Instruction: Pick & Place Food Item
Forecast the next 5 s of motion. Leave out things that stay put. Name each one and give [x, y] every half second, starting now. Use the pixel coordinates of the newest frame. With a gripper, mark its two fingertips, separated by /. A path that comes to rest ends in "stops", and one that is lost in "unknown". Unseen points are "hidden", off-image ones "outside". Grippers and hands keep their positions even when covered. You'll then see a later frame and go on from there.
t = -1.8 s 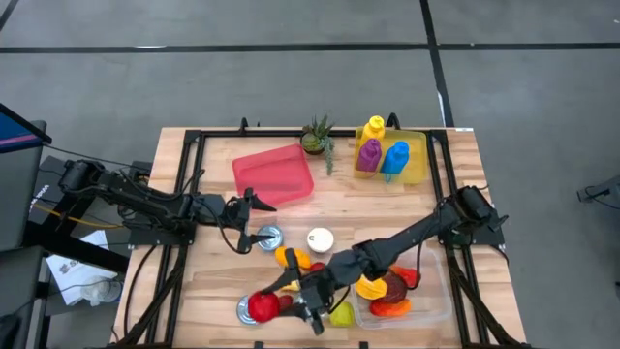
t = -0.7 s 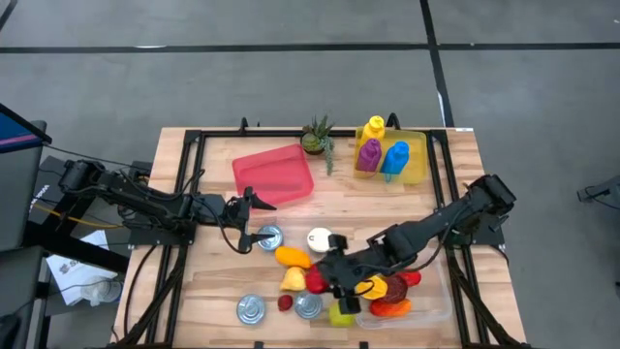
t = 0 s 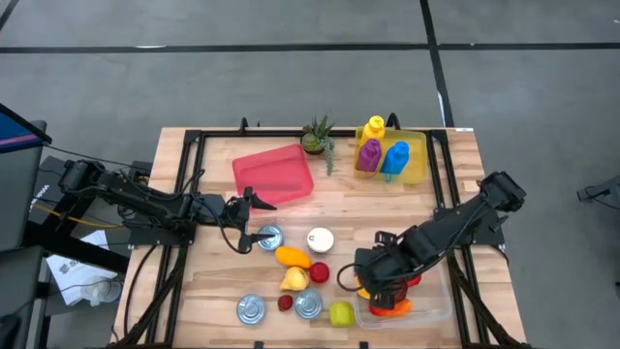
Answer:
orange mango: [293, 257] [293, 257] [293, 257] [293, 257] [293, 257] [293, 257] [293, 257] [293, 257] [296, 256] [297, 249] [294, 234]
robot's left gripper: [277, 210]/[276, 235] [277, 210]/[276, 235] [277, 210]/[276, 235] [278, 211]/[276, 237] [278, 216]/[274, 242] [277, 224]/[275, 248] [288, 237]/[284, 262] [291, 245]/[285, 268] [291, 246]/[288, 259] [292, 240]/[290, 252] [289, 227]/[289, 240]
robot's right gripper: [369, 283]/[371, 268] [371, 285]/[373, 266] [368, 287]/[372, 261] [331, 274]/[333, 243] [309, 284]/[308, 254] [298, 287]/[295, 260] [314, 284]/[311, 257] [320, 282]/[319, 255] [320, 282]/[319, 255] [319, 283]/[318, 256] [305, 287]/[304, 259]

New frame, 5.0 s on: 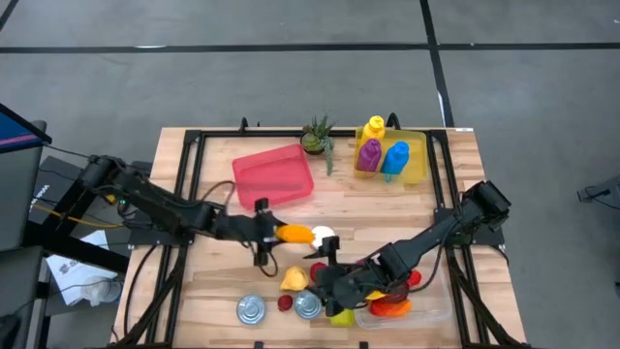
orange mango: [294, 234] [275, 221] [264, 214] [265, 214] [265, 218] [265, 216] [266, 218] [267, 220] [277, 230] [313, 244] hidden
robot's left gripper: [289, 227]/[289, 240] [269, 213]/[269, 226] [263, 211]/[263, 224] [264, 215]/[263, 228] [264, 214]/[263, 227] [264, 212]/[264, 226] [265, 214]/[265, 227] [265, 214]/[265, 227] [266, 213]/[264, 237] stops
robot's right gripper: [305, 287]/[304, 259] [280, 282]/[282, 252] [268, 239]/[274, 209] [274, 224]/[283, 196] [278, 228]/[284, 200] [270, 231]/[272, 203] [262, 232]/[264, 208] [265, 225]/[266, 216] [272, 235]/[272, 225] [305, 243]/[305, 233] [352, 262]/[353, 252]

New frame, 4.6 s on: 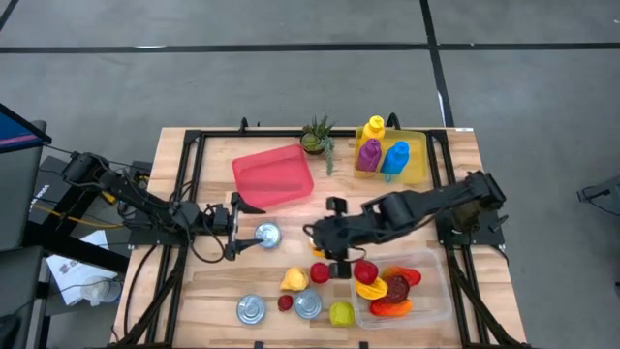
red apple: [365, 271] [365, 271] hidden hidden hidden hidden hidden hidden [391, 286] stops
orange mango: [322, 247] hidden hidden hidden hidden hidden hidden hidden [368, 274] stops
yellow starfruit: [371, 287] [371, 287] [373, 288] [378, 293] [383, 301] stops
bumpy dark red fruit: [395, 288] [395, 288] [396, 289] [405, 291] [416, 292] stops
robot's right gripper: [314, 246]/[315, 236] [357, 267]/[358, 257] [359, 270]/[360, 259] [346, 259]/[347, 249] [366, 273]/[368, 263] [359, 271]/[360, 260] [350, 277]/[353, 259] [329, 279]/[332, 251] [316, 279]/[317, 254] [318, 286]/[318, 262] [322, 287]/[321, 266]

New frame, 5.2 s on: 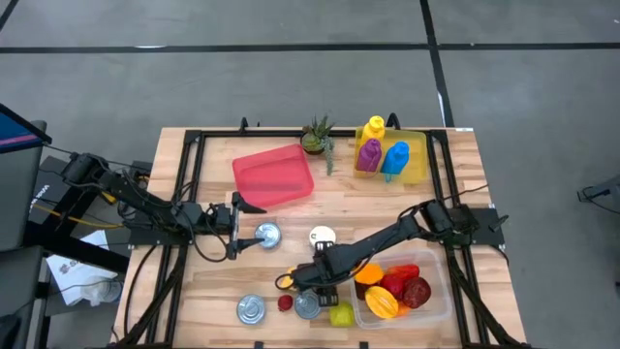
round red fruit: hidden hidden [273, 290] [242, 298] [260, 278] [300, 252] [341, 259] [370, 266] hidden hidden hidden
robot's right gripper: [322, 284]/[322, 267] [315, 284]/[314, 268] [275, 300]/[271, 281] [228, 318]/[223, 295] [252, 292]/[250, 269] [296, 266]/[295, 244] [335, 271]/[335, 252] [368, 275]/[370, 258] [381, 285]/[384, 268] [384, 285]/[388, 267] [378, 286]/[384, 260]

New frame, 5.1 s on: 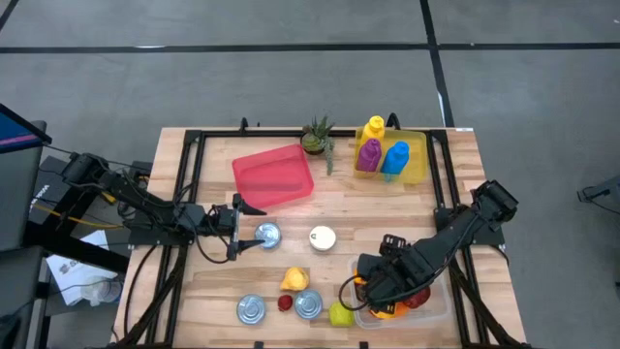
yellow pear: [294, 279] [294, 279] [294, 279] [294, 279] [294, 279] [294, 279] [294, 280] [295, 280] [286, 283] [232, 304] [210, 311]
robot's left gripper: [267, 215]/[266, 241] [267, 215]/[266, 241] [267, 211]/[267, 237] [259, 203]/[261, 228] stops
robot's right gripper: [375, 287]/[381, 260] [342, 285]/[345, 256] [315, 279]/[315, 252] [303, 287]/[301, 261] [297, 291]/[294, 266] [297, 289]/[294, 265] [297, 288]/[295, 268] [298, 285]/[296, 274] [289, 285]/[286, 274] [239, 307]/[234, 294] [221, 312]/[216, 295]

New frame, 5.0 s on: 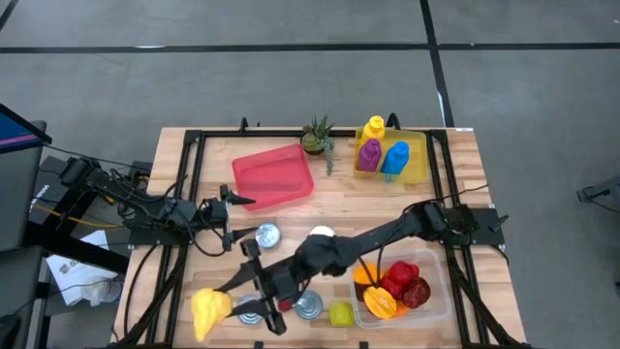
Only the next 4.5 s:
yellow pear: [210, 311] [228, 289] [248, 274] [295, 265] [328, 262] hidden hidden hidden hidden hidden
robot's left gripper: [256, 202]/[258, 227] [256, 203]/[258, 228] [256, 203]/[258, 228] [256, 203]/[258, 228] [256, 203]/[258, 228] [256, 203]/[258, 228] [256, 203]/[258, 228] [256, 202]/[258, 227] [259, 213]/[259, 239] [270, 261]/[262, 288]
robot's right gripper: [221, 312]/[216, 295] [235, 286]/[232, 271] [249, 280]/[247, 266] [302, 270]/[303, 257] [348, 268]/[350, 256] [371, 277]/[373, 265] [385, 285]/[388, 272] [381, 291]/[387, 265] [352, 279]/[359, 250] [324, 272]/[333, 243]

